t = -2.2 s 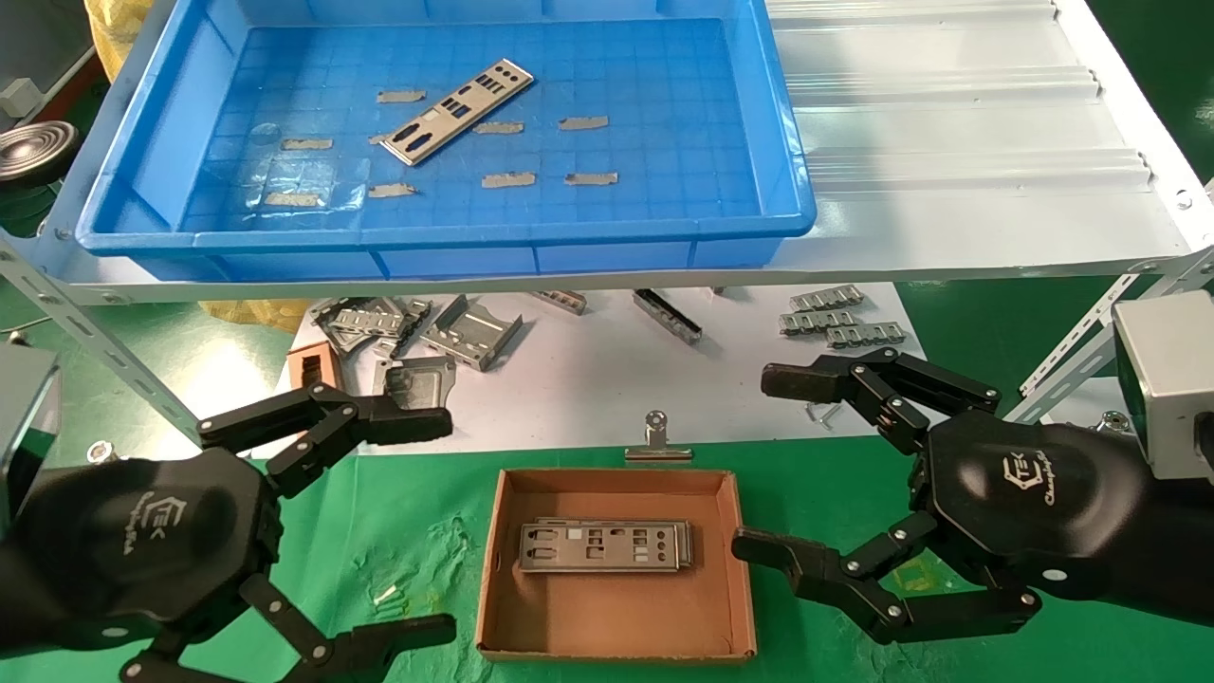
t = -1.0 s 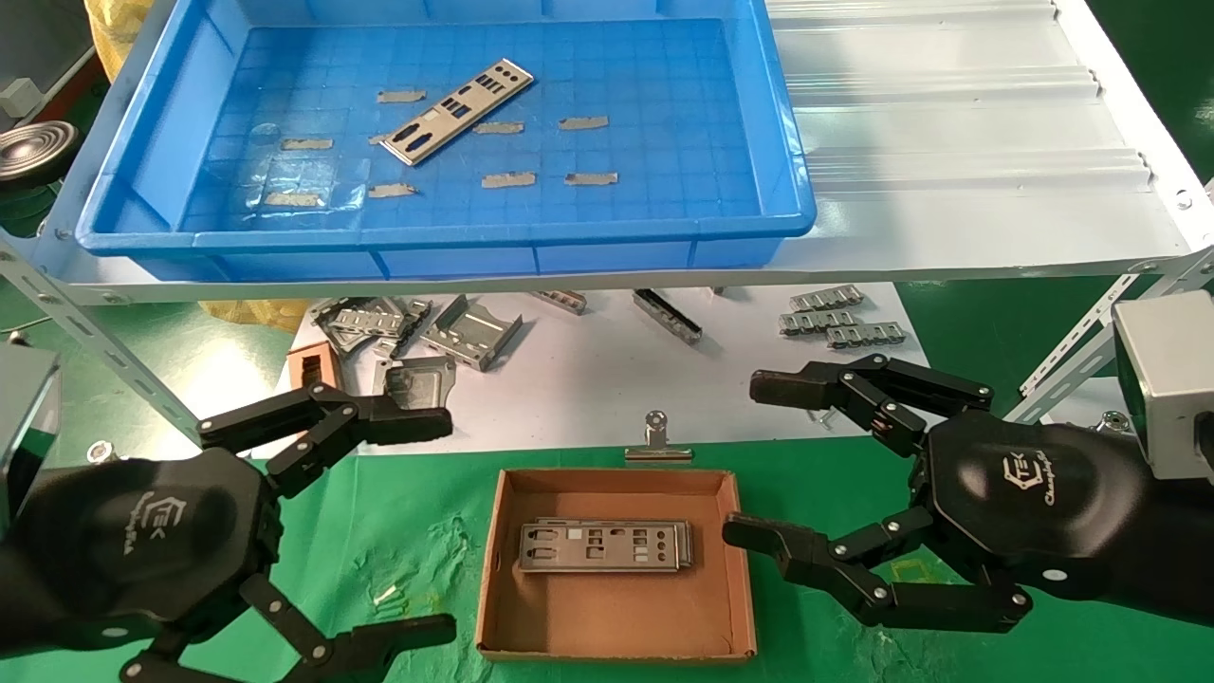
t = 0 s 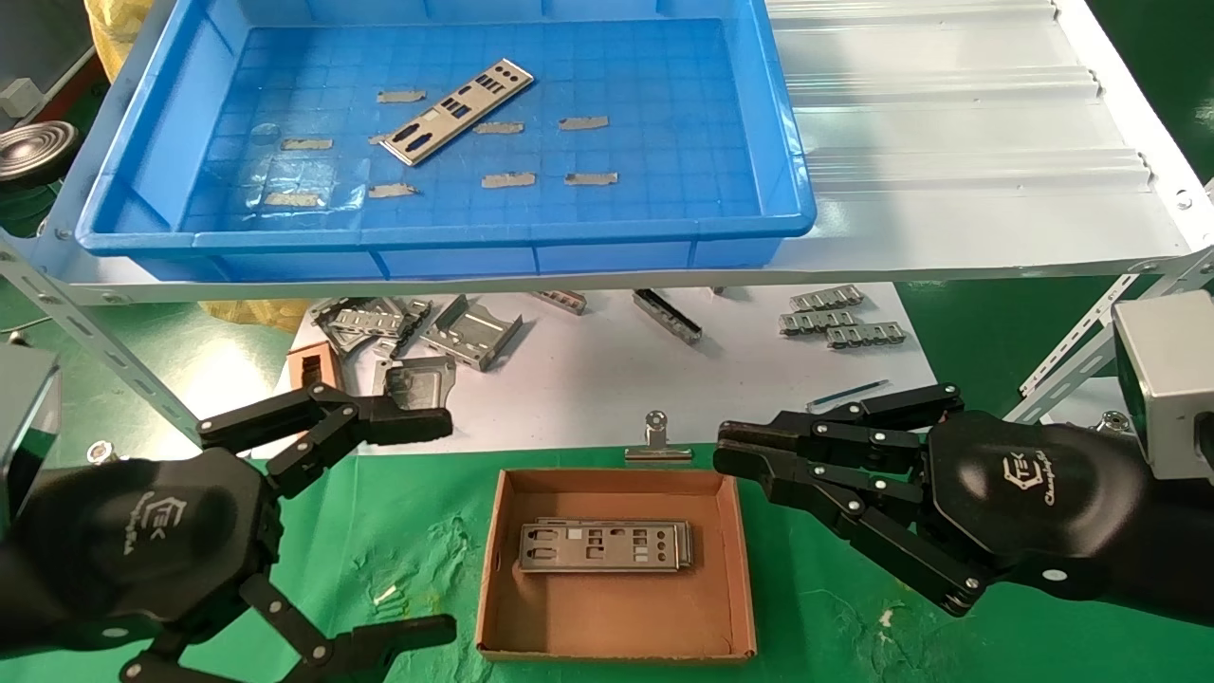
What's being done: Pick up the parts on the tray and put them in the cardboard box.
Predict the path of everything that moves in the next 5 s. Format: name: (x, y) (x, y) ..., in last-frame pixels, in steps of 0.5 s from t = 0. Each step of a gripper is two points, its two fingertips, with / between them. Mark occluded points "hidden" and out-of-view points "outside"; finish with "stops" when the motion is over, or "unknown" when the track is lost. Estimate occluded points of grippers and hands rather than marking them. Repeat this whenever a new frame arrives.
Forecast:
perforated metal I/O plate: (457, 112) (457, 112) (457, 112) (457, 112) (457, 112) (457, 104) (465, 69) (507, 111) (559, 344) (611, 577) (602, 551)
left gripper: (450, 423)/(453, 628) (457, 49)/(518, 146) (433, 46)/(510, 99) (435, 72)/(508, 124) (442, 75)/(503, 119) (457, 71)/(495, 99) (473, 31)/(505, 62) (523, 65)/(546, 110) (579, 305)/(591, 358) (635, 544)/(635, 605) (631, 513)/(633, 579)
right gripper: (719, 436)/(715, 457) (719, 438)/(717, 453) (719, 438)/(717, 454) (720, 432)/(714, 461) (731, 410)/(714, 492) (752, 387)/(725, 529) (763, 379)/(733, 543) stops

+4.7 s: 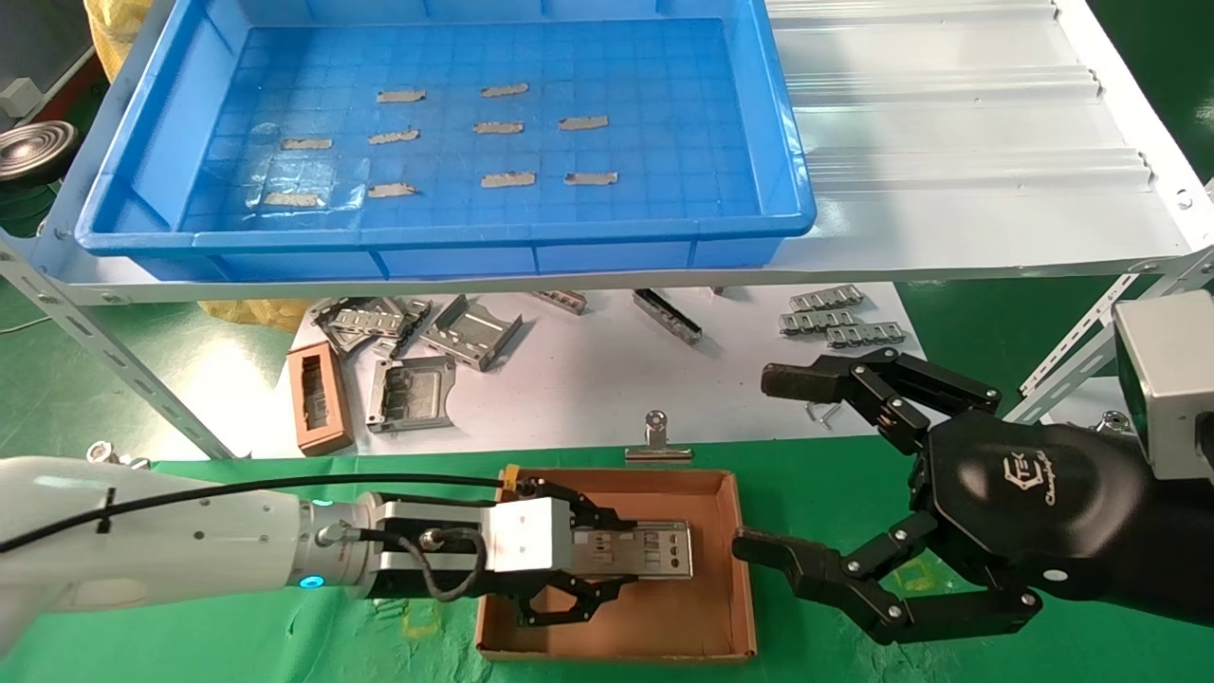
left gripper: (635, 524)/(635, 579) (628, 506)/(631, 579) (618, 488)/(625, 579) (602, 470)/(618, 579) (586, 451)/(610, 579) (547, 435)/(571, 582) (504, 419)/(524, 587) (483, 417)/(497, 599) (468, 420)/(476, 613) (453, 423)/(456, 627) (450, 423)/(452, 629)

